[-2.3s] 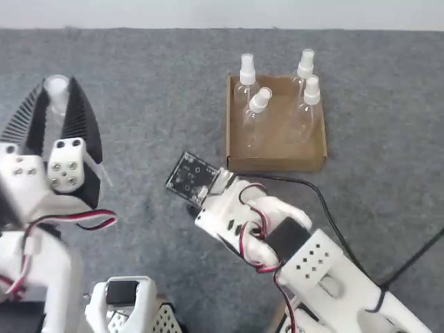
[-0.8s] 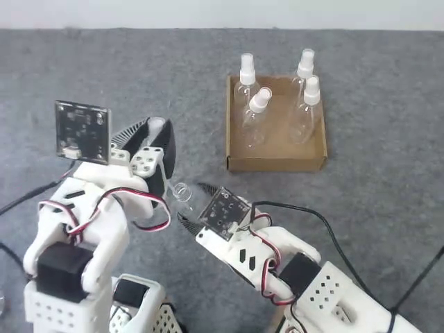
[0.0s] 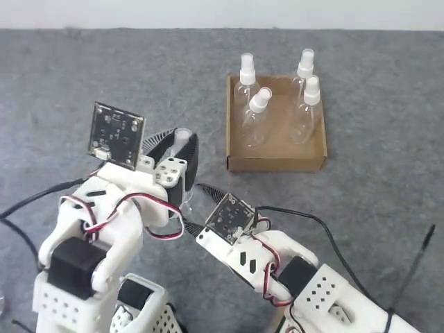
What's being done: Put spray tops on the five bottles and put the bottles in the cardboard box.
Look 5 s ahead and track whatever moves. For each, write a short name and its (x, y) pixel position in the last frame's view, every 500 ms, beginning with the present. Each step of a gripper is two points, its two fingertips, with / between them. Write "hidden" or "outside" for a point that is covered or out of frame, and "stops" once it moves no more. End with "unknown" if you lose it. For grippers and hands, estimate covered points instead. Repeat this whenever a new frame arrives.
white spray top: (181, 146) (176, 166) (170, 186) (170, 186) (171, 185) (171, 185) (178, 175) (188, 166) (192, 166) (190, 168) (196, 148)
clear plastic bottle: (198, 207) (198, 207) (199, 207) (199, 207) (199, 207) (199, 207) (204, 199) (207, 193) (208, 194) (209, 196) (214, 179)
left gripper: (176, 128)/(196, 133) (158, 129)/(177, 132) (140, 130)/(159, 131) (132, 120)/(150, 121) (133, 118)/(149, 121) (160, 143)/(174, 145) (132, 145)/(147, 145) (150, 151)/(161, 151) (172, 148)/(181, 148) (174, 145)/(183, 145) (165, 146)/(180, 147)
right gripper: (176, 214)/(196, 184) (175, 212)/(195, 183) (174, 210)/(195, 182) (175, 210)/(195, 182) (175, 210)/(195, 182) (175, 210)/(195, 182) (180, 201)/(202, 174) (185, 193)/(207, 168) (186, 193)/(208, 168) (186, 195)/(209, 170) (190, 176)/(216, 153)

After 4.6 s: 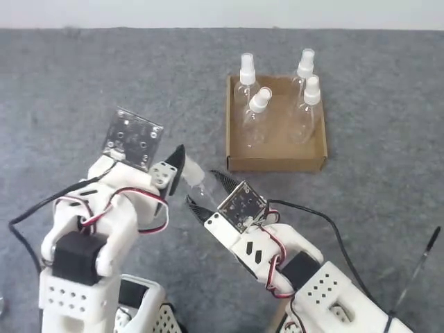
white spray top: (190, 169) (198, 143) (205, 117) (205, 101) (193, 98) (180, 94) (232, 104) (283, 113) (291, 116) (288, 116) (284, 117)
clear plastic bottle: (209, 196) (215, 175) (222, 153) (221, 139) (209, 137) (197, 135) (239, 138) (282, 142) (288, 141) (286, 140) (284, 139)
left gripper: (174, 144)/(183, 144) (162, 146)/(179, 148) (150, 149)/(175, 152) (149, 152)/(181, 161) (164, 156)/(202, 179) (180, 160)/(223, 196) (174, 160)/(204, 180) (168, 160)/(184, 164) (163, 156)/(173, 157) (157, 152)/(165, 153) (152, 148)/(156, 148)
right gripper: (187, 195)/(209, 171) (191, 172)/(217, 148) (196, 149)/(226, 125) (195, 135)/(227, 113) (186, 137)/(216, 115) (177, 138)/(206, 118) (220, 136)/(250, 122) (264, 133)/(294, 127) (270, 133)/(301, 128) (268, 133)/(299, 129) (265, 133)/(297, 129)

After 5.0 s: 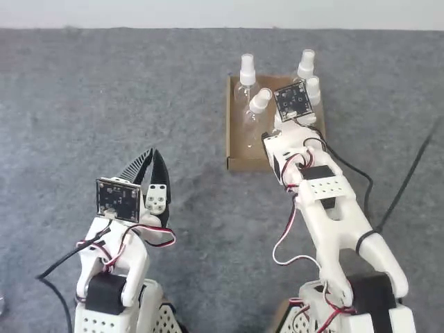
white spray top: (284, 117) (289, 118) (289, 118) (289, 118) (290, 118) (292, 116) stops
left gripper: (152, 148)/(156, 148) (152, 148)/(156, 148) (152, 148)/(156, 148) (152, 148)/(156, 148) (151, 147)/(155, 148) (150, 147)/(154, 148) (150, 147)/(154, 148) (150, 147)/(154, 148) (150, 147)/(154, 148) (105, 146)/(110, 146) (117, 180)/(121, 180)
right gripper: (265, 133)/(297, 129) (268, 132)/(299, 129) (268, 132)/(299, 129) (268, 132)/(299, 129) (268, 132)/(303, 128) (269, 133)/(314, 126) (270, 135)/(314, 126) (278, 128)/(321, 123) (287, 167)/(325, 160) (312, 189)/(333, 187) (322, 206)/(333, 204)

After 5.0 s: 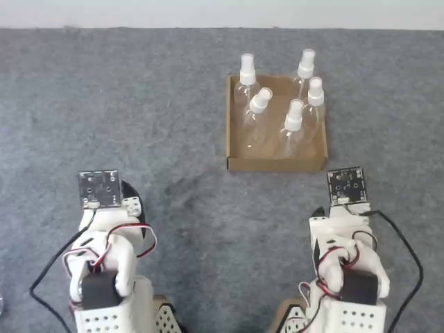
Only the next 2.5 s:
left gripper: (117, 180)/(121, 180) (135, 192)/(139, 192) (138, 204)/(142, 205) (139, 212)/(144, 212) stops
right gripper: (322, 206)/(333, 204) (317, 210)/(329, 209) (316, 217)/(328, 216) (315, 221)/(327, 220) stops

